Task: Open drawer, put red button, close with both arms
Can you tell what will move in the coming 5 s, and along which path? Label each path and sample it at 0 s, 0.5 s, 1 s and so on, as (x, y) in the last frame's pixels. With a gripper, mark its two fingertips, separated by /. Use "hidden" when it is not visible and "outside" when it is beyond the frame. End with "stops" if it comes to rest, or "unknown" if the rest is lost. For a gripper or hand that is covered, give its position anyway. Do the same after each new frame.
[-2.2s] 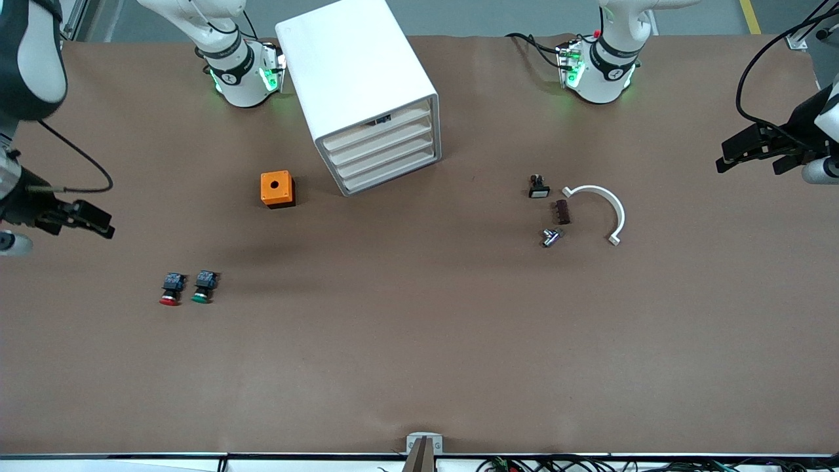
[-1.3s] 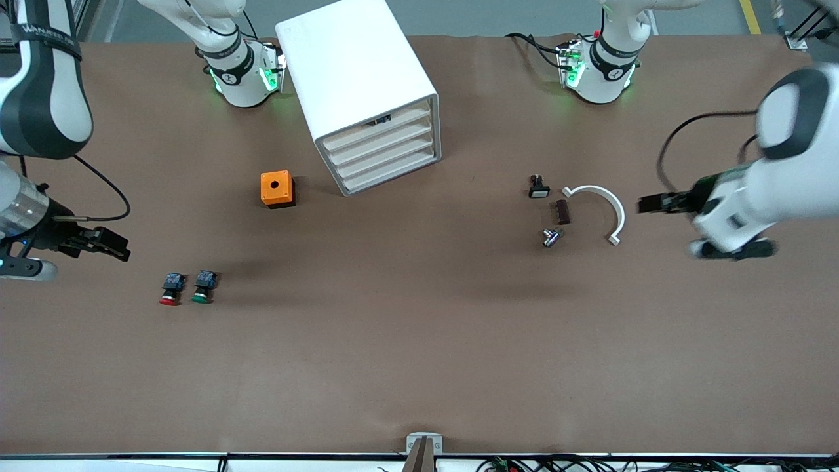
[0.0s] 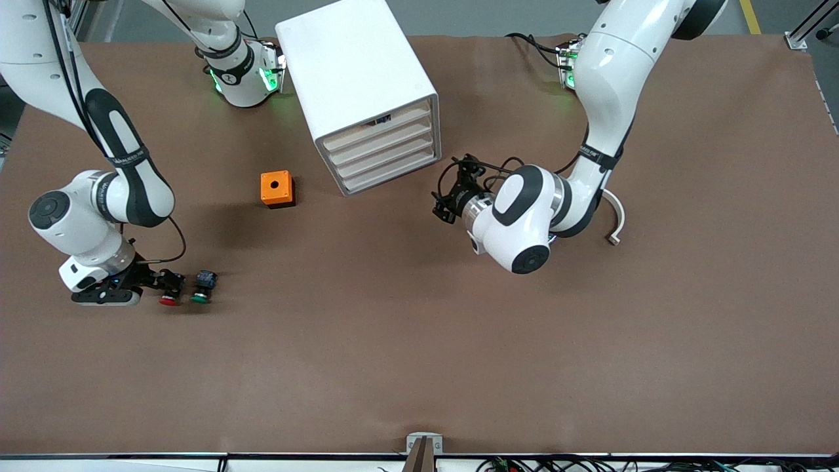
red push button: (172, 288) (172, 288) (169, 288) (158, 287) (140, 282) (150, 260) (176, 236) (235, 208) (309, 181) (361, 170) (390, 177)
white cabinet drawer: (366, 106) (366, 106) (366, 106) (366, 106) (366, 106) (367, 110) (372, 121) (381, 140) (386, 153) stops
robot's left gripper: (434, 191)/(453, 159) (417, 182)/(424, 150) (406, 160)/(409, 132) (401, 138)/(405, 116) (403, 134)/(405, 121) (404, 128)/(405, 124) (412, 141)/(413, 138) (426, 165)/(426, 161) (432, 176)/(433, 171) (431, 196)/(436, 174) (436, 218)/(454, 185)
robot's right gripper: (140, 294)/(175, 294) (149, 292)/(181, 292) (160, 294)/(172, 294) (154, 295)/(166, 296) (133, 290)/(146, 289) (130, 271)/(144, 272) (166, 240)/(180, 244) (229, 210)/(241, 218) (306, 178)/(317, 188) (353, 168)/(362, 179) (386, 176)/(393, 187)

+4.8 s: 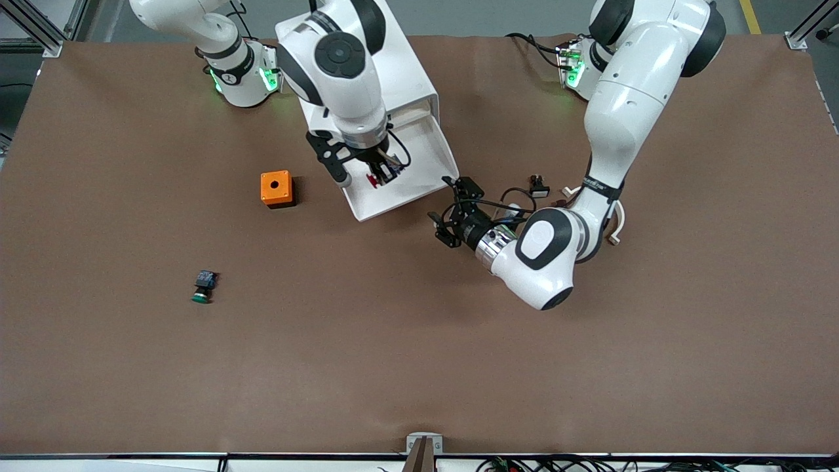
red push button: (384, 173) (398, 181) (400, 186) (400, 186) (400, 186) (400, 186) hidden hidden (379, 142) stops
white cabinet drawer: (388, 156) (388, 156) (388, 156) (388, 156) (388, 156) (388, 156) (384, 147) (375, 126) (367, 110) stops
robot's left gripper: (430, 211)/(443, 178) (444, 230)/(466, 198) (457, 261)/(484, 233) (445, 270)/(478, 249) (421, 263)/(455, 247) (394, 236)/(429, 225) (385, 207)/(419, 198) (376, 184)/(409, 172) (369, 171)/(400, 157) (366, 164)/(395, 147) (365, 178)/(395, 159)
robot's right gripper: (375, 171)/(383, 181) (392, 180)/(398, 191) (384, 174)/(400, 202) (322, 190)/(350, 218) (229, 210)/(267, 227) (135, 231)/(180, 234) (95, 222)/(145, 223) (70, 190)/(123, 192) (46, 180)/(102, 182) stops

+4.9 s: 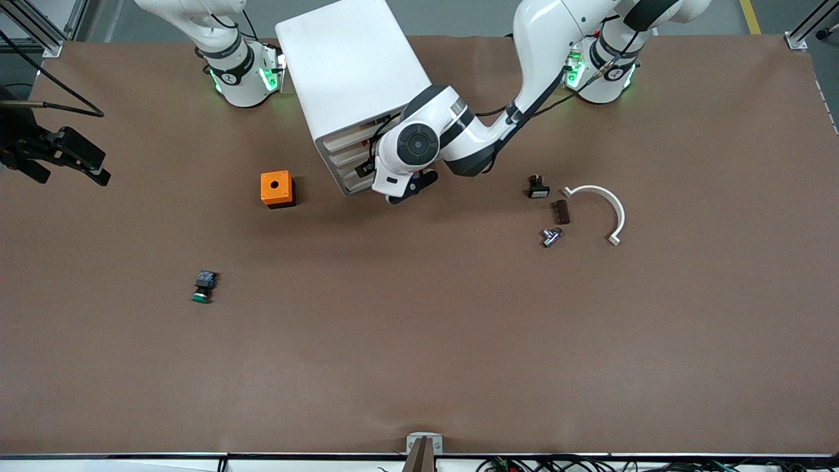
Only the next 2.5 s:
robot's left gripper: (365, 167)/(394, 150) (412, 232)/(442, 209) (529, 233)/(569, 215) (636, 224)/(681, 214) (680, 221)/(728, 214) (711, 210)/(761, 204)

